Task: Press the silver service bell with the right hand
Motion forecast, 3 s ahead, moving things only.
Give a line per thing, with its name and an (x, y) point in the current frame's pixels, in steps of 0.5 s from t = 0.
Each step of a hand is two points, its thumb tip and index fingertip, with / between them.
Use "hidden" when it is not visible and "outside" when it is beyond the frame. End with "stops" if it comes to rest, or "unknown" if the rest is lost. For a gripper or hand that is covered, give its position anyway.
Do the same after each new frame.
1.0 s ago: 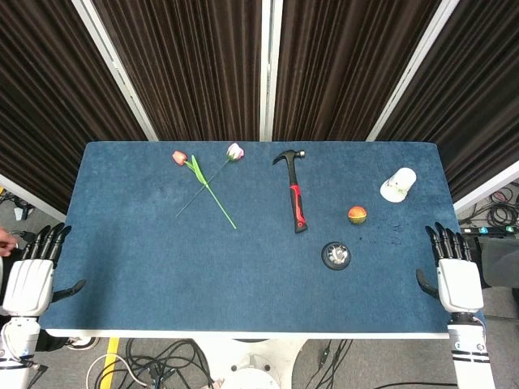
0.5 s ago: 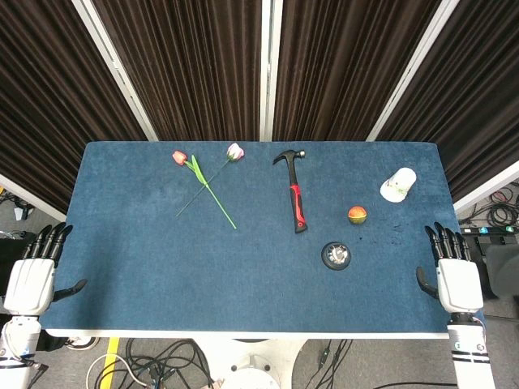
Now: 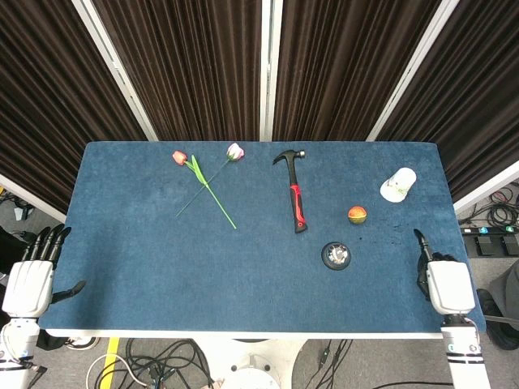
right hand: (423, 258)/(416, 231) (383, 272)/(367, 244) (362, 277)/(343, 248) stops

